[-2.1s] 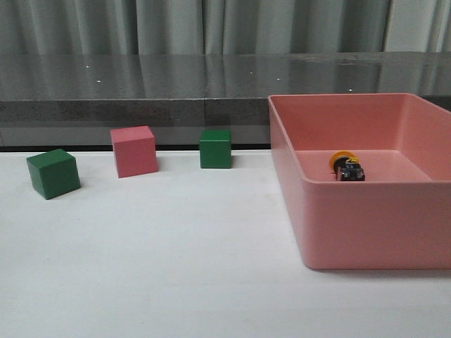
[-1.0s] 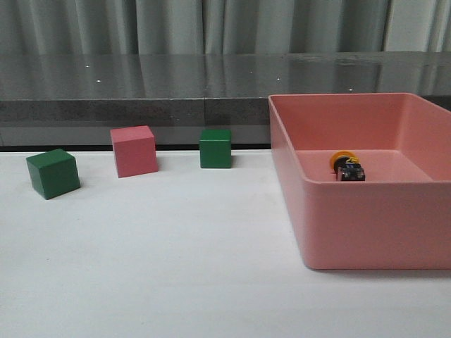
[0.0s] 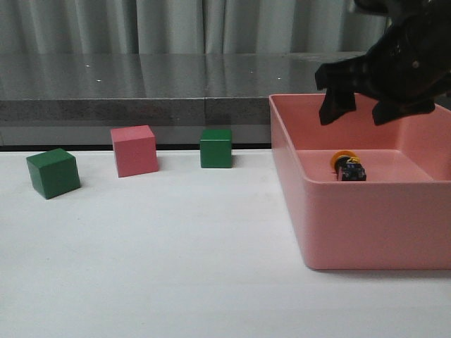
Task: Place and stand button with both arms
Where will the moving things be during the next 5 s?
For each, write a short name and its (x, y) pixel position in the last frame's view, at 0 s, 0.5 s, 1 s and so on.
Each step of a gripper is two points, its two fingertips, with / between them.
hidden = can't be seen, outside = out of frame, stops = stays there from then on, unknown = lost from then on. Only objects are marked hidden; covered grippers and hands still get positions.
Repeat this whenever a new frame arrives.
yellow-capped push button: (347, 168) (302, 122) (257, 77) (194, 100) (138, 185) (131, 206) (124, 227) (123, 232) stops
robot's right gripper: (370, 95)/(411, 98) (369, 151)/(392, 152) (357, 33)/(377, 34) (237, 84)/(248, 70) (165, 172)/(174, 153) (162, 194)/(171, 173) (159, 194)/(172, 164) outside outside stops

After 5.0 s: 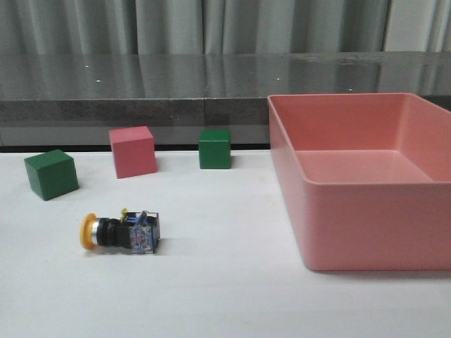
yellow-capped push button: (123, 232) (123, 232) (123, 232) (123, 232) (123, 232) (123, 230) (115, 176) (91, 112) (73, 150) (74, 193) (74, 206)
robot's left gripper: outside outside (10, 44)/(11, 45) (70, 103)/(81, 129) (110, 185)/(104, 223) (111, 229)/(108, 257) (108, 172)/(108, 183) (69, 103)/(66, 115) (51, 129)/(37, 145) (77, 181)/(60, 197) (83, 181)/(64, 200)

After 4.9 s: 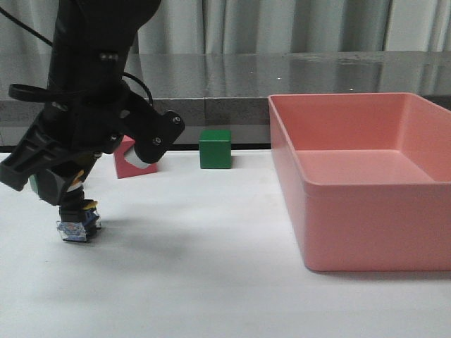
robot's left gripper: (82, 182)/(64, 198) (89, 177)/(61, 203) (33, 116)/(11, 141) outside outside outside stops

